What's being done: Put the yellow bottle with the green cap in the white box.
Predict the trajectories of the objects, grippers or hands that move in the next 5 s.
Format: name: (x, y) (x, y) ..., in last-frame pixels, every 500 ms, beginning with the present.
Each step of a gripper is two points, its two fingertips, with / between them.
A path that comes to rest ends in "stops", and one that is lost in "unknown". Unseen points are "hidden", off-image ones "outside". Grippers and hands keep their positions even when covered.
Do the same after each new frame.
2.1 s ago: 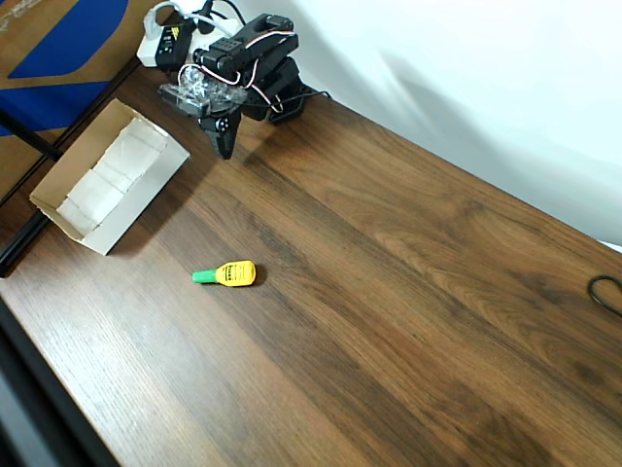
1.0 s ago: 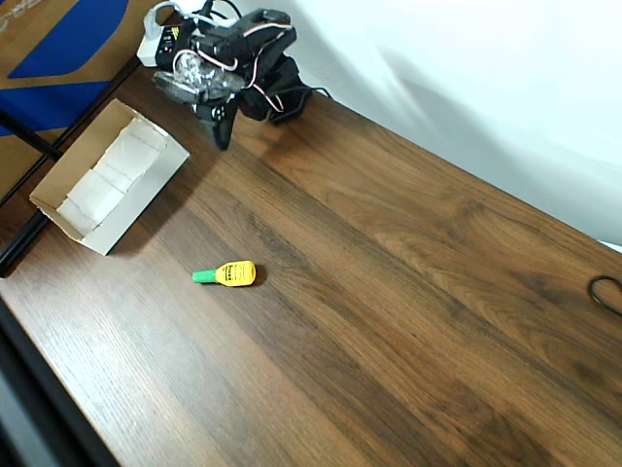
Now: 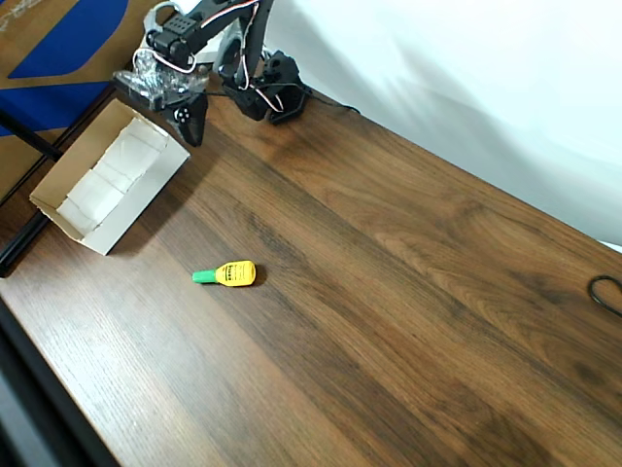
yellow bottle with green cap: (225, 274) (225, 274) (225, 274) (225, 274) (225, 274) (225, 274) (225, 274) (226, 273) (229, 263) (232, 251) (195, 216)
gripper: (146, 165)/(146, 165) (169, 192)/(172, 191) (210, 225)/(216, 219) (177, 243)/(188, 236) (198, 271)/(209, 258) (191, 294)/(205, 277) (184, 302)/(206, 279) (195, 305)/(213, 282) (199, 305)/(208, 293) (199, 302)/(204, 296) (145, 266)/(151, 262)

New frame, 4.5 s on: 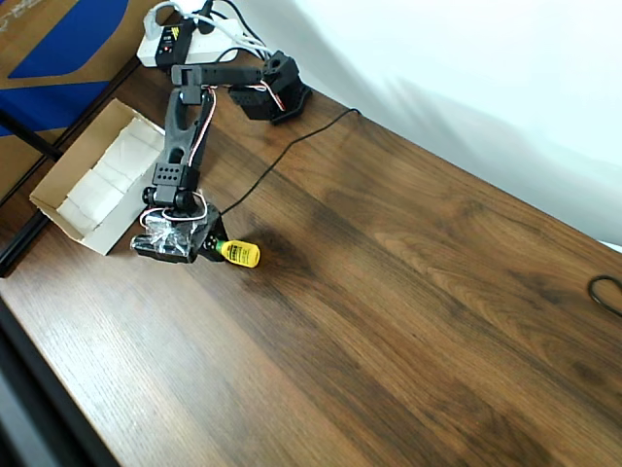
yellow bottle with green cap: (232, 251) (195, 216) (157, 184) (125, 155) (111, 144) (112, 162) (113, 180) (116, 191) stops
gripper: (199, 302)/(204, 296) (145, 266)/(151, 262) (88, 202)/(97, 201) (51, 158)/(60, 159) (52, 113)/(61, 116) (31, 128)/(40, 130) (34, 174)/(43, 175) (34, 160)/(54, 163) (47, 138)/(47, 138) (96, 107)/(96, 107) (156, 152)/(157, 152)

